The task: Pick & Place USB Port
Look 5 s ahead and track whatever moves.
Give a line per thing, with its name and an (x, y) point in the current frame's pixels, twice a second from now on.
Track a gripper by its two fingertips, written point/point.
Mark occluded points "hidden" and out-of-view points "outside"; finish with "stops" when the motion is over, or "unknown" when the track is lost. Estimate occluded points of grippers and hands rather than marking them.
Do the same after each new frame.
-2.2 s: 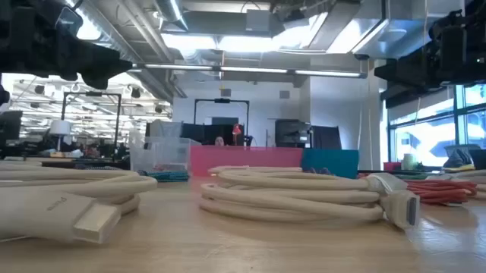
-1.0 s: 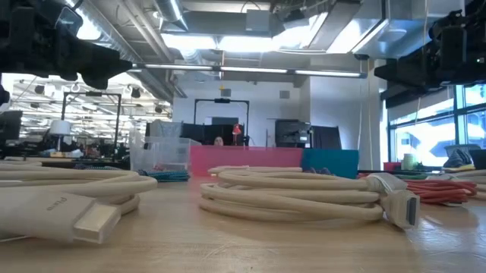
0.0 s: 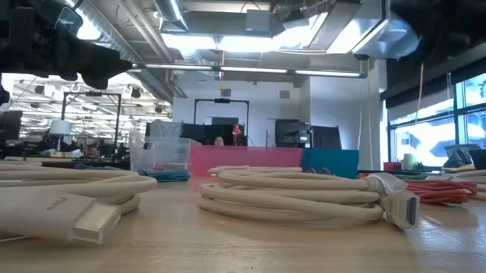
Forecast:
dark green cable: (396, 176) (396, 176) (396, 176) (396, 176) (396, 176) (396, 176) (398, 167) (399, 152) (401, 140) hidden hidden
robot's left gripper: (131, 65)/(118, 56) (130, 30)/(118, 12) (114, 27)/(114, 8) (111, 37)/(112, 17) stops
robot's right gripper: (391, 2)/(390, 5) outside (395, 68)/(397, 69) (416, 108)/(420, 108) (389, 147)/(401, 149) (387, 168)/(397, 168) (398, 183)/(406, 181) (425, 181)/(426, 180) (384, 122)/(384, 122) (336, 93)/(337, 94) (320, 134)/(320, 134)

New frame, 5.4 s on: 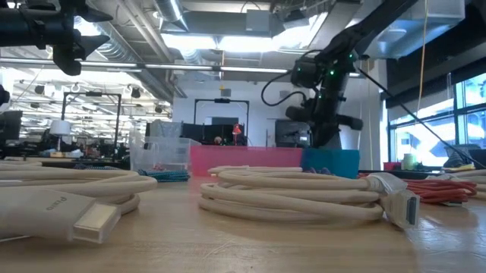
coiled white cable: (254, 172) (254, 172) (254, 172) (254, 172) (254, 172) (254, 172) (254, 172) (254, 172) (258, 173) (266, 174) (264, 151)
purple cable: (321, 174) (321, 174) (321, 174) (321, 174) (321, 174) (321, 174) (321, 174) (321, 174) (326, 175) (339, 176) (347, 176)
robot's left gripper: (110, 36)/(113, 18) (110, 36)/(113, 18) (111, 37)/(112, 17) (113, 38)/(112, 17) (113, 39)/(113, 19) (109, 46)/(110, 26) (110, 48)/(112, 28) (117, 51)/(118, 32) (122, 54)/(123, 34) stops
robot's right gripper: (315, 152)/(315, 152) (312, 167)/(313, 167) (312, 170)/(313, 170) (307, 169)/(318, 171) (315, 129)/(326, 128) (332, 81)/(341, 83) (354, 87)/(368, 92) (254, 80)/(264, 95) (248, 158)/(255, 164) (256, 180)/(260, 179) (258, 171)/(258, 171)

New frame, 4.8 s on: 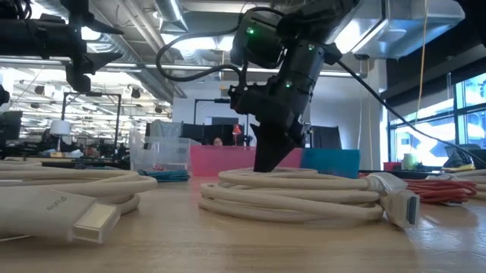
coiled white cable: (270, 174) (255, 116) (252, 96) (244, 116) (235, 138) (234, 149) (229, 149) (224, 149) (222, 149) hidden hidden
robot's right gripper: (259, 180)/(259, 180) (237, 88)/(237, 89) (234, 40)/(234, 40) (227, 85)/(228, 86) (222, 121)/(222, 121) (226, 144)/(226, 144) (219, 143)/(220, 143) (210, 140)/(210, 140) (212, 141)/(216, 143) (234, 132)/(239, 135) (271, 61)/(276, 65)

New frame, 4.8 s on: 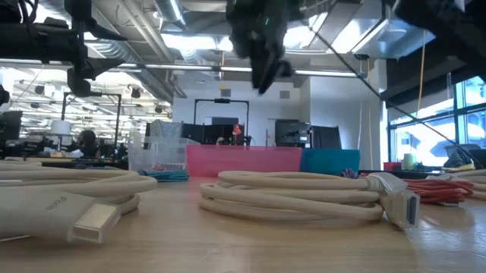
black cable: (79, 168) (79, 168) (79, 168) (79, 168) (79, 168) (79, 168) (79, 168) (78, 159) (126, 91) (149, 90) (164, 110)
robot's left gripper: (126, 60)/(128, 40) (134, 55)/(132, 33) (92, 85)/(100, 73) (61, 125)/(76, 125) (75, 144)/(89, 146) (65, 155)/(79, 159) (59, 176)/(71, 178) (60, 166)/(61, 166) (120, 95)/(121, 94) (169, 72)/(170, 72) (160, 109)/(161, 109)
robot's right gripper: (257, 88)/(261, 93) (275, 26)/(282, 30) (281, 7)/(288, 11) (282, 11)/(288, 15) (282, 12)/(288, 15) (282, 13)/(288, 16) (282, 13)/(288, 16) (282, 13)/(288, 16) (282, 15)/(287, 18) (317, 11)/(322, 12) (361, 15)/(365, 16)

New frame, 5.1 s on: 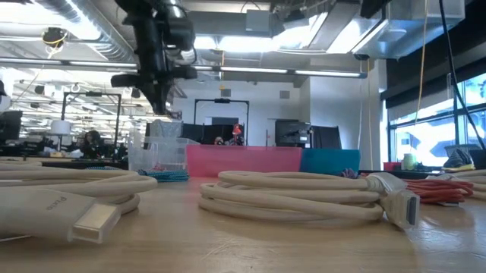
black cable: (166, 114) (160, 136) (154, 151) (155, 156) (157, 162) stops
robot's left gripper: (160, 116)/(161, 115) (154, 137)/(155, 137) (152, 154)/(153, 154) (152, 173)/(154, 173) (154, 161)/(166, 160) (158, 100)/(171, 95) (143, 31)/(150, 13) outside outside outside outside
robot's right gripper: (362, 18)/(366, 19) (363, 26)/(367, 27) (362, 26)/(366, 26) (362, 26)/(366, 26) (362, 26)/(366, 26) (362, 26)/(366, 26) (362, 26)/(366, 26) (377, 19)/(382, 25) (367, 93)/(376, 97) (339, 145)/(352, 151) (340, 181)/(363, 188)

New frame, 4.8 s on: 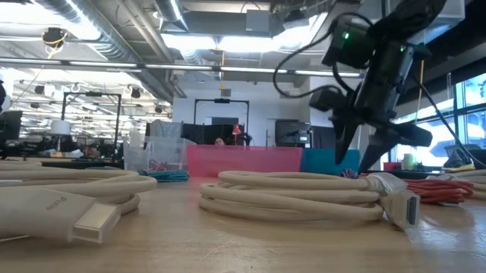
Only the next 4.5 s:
purple cable: (349, 176) (349, 176) (334, 166) (312, 99) (314, 85) (321, 115) hidden hidden hidden hidden
coiled red cable: (423, 190) (423, 190) (402, 188) (398, 187) stops
robot's left gripper: outside outside outside outside outside outside outside (176, 3)/outside (175, 3)/outside (173, 8)/(178, 0)
robot's right gripper: (338, 165)/(359, 173) (341, 185)/(358, 190) (339, 181)/(340, 182) (300, 95)/(301, 95) (309, 81)/(309, 81) (312, 118)/(312, 118) (315, 140)/(315, 140) (318, 150)/(319, 150) (316, 151)/(316, 151) (315, 164)/(316, 164)

